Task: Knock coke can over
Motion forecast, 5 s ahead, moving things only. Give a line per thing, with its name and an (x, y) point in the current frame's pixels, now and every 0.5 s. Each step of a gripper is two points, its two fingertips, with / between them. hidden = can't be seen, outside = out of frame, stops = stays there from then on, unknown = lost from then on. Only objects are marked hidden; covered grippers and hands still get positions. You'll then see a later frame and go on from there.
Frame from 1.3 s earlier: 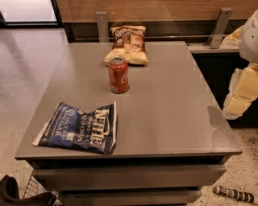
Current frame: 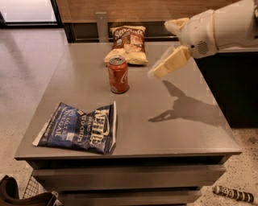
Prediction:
red coke can: (119, 75) (119, 75) (119, 75) (119, 75) (119, 75) (118, 76) (118, 76) (116, 76) (117, 71) (119, 62) (122, 62)
robot gripper: (150, 75)/(166, 25) (139, 78)/(156, 32) (128, 80)/(145, 39) (120, 84)/(136, 47) (117, 91)/(132, 57) (112, 83)/(122, 64) (110, 81)/(116, 68) (108, 81)/(114, 69) (109, 76)/(114, 64) (111, 69)/(116, 57) (114, 70)/(118, 58)

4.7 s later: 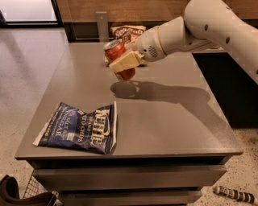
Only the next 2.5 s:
red coke can: (120, 60) (124, 63) (123, 70) (120, 80) (117, 87) (117, 87)
robot gripper: (111, 68)/(116, 56) (116, 71)/(119, 59) (116, 79)/(119, 67) (114, 89)/(117, 76) (111, 97)/(115, 84) (112, 97)/(115, 84)

